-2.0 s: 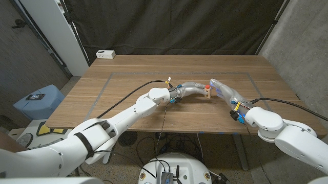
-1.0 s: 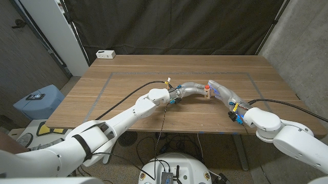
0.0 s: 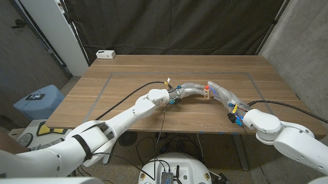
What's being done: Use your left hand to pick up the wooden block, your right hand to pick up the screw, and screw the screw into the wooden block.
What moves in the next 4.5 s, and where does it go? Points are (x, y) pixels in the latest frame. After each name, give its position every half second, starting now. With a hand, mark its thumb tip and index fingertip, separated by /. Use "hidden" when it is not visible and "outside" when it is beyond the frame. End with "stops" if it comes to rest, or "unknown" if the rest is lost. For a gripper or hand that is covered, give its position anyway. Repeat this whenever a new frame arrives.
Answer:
wooden block with holes: (207, 94) (207, 94) (207, 93) (207, 93) (206, 93) (206, 92) (205, 92) (203, 91) (199, 90) (196, 88)
red screw: (207, 87) (207, 87) (206, 87) (206, 87) (205, 87) (205, 86) (204, 86) (202, 85) (199, 84) (196, 83)
left hand: (206, 93)/(209, 89) (206, 93)/(209, 89) (206, 93)/(209, 89) (206, 93)/(209, 88) (205, 92)/(208, 88) (204, 92)/(208, 88) (203, 92)/(207, 87) (201, 91)/(206, 87) (198, 90)/(203, 85) (195, 88)/(200, 84)
right hand: (211, 88)/(209, 82) (210, 89)/(208, 82) (208, 88)/(207, 83) (206, 88)/(207, 83) (205, 86)/(206, 82) (204, 84)/(205, 80) (204, 84)/(205, 79) (207, 83)/(208, 79) (210, 81)/(209, 77) (211, 79)/(211, 76)

